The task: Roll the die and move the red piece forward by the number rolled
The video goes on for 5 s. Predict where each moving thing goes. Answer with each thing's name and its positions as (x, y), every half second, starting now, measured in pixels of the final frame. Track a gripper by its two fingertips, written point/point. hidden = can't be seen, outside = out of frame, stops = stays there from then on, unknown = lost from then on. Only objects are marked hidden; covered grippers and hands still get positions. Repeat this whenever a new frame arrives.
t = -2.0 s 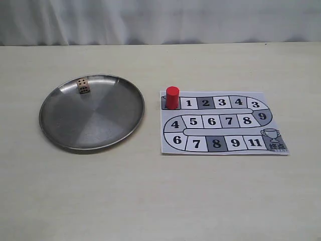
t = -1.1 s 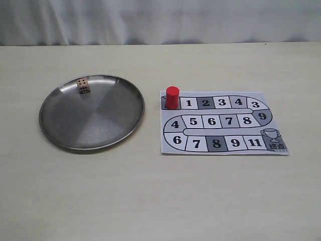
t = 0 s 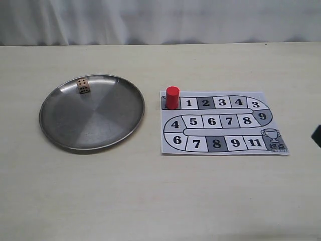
small wooden die: (83, 86) (83, 86) (83, 86) (83, 86) (83, 86) (83, 86) hidden hidden (199, 115) (186, 115) (178, 114)
robot's right gripper: outside (246, 96)/(249, 96) (132, 72)/(159, 66) (70, 89)/(99, 77) (67, 94)/(92, 81) (74, 91)/(86, 85) (100, 35)/(113, 28) (182, 57)/(195, 51) (193, 111)/(209, 103) (190, 101)/(213, 89) (198, 112)/(199, 112)

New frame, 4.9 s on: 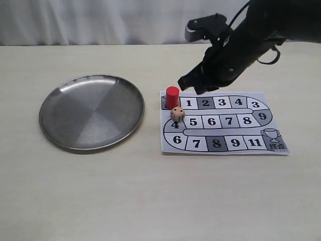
red cylindrical game piece: (172, 98) (172, 98) (172, 98) (172, 98) (172, 98) (172, 98) (172, 98) (175, 97) (182, 93) (189, 90) (189, 96)
robot's right gripper: (197, 92)/(199, 91) (191, 133)/(192, 132) (189, 128)/(190, 127) (188, 126)/(189, 125) (192, 90)/(200, 86) (168, 89)/(195, 79) (163, 99)/(189, 89) (165, 101)/(180, 95) (165, 88)/(178, 84) (181, 90)/(193, 84) (181, 97)/(194, 91)

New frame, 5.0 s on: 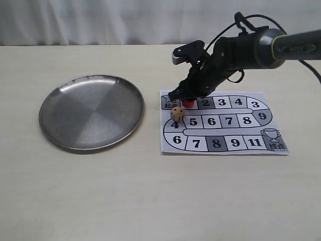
red cylindrical game piece: (189, 96) (202, 88) (207, 89) (207, 94) stops
robot's right gripper: (181, 98)/(193, 93) (202, 47)/(217, 42) (200, 100)/(213, 95) (196, 106)/(218, 98) outside outside outside outside outside outside outside

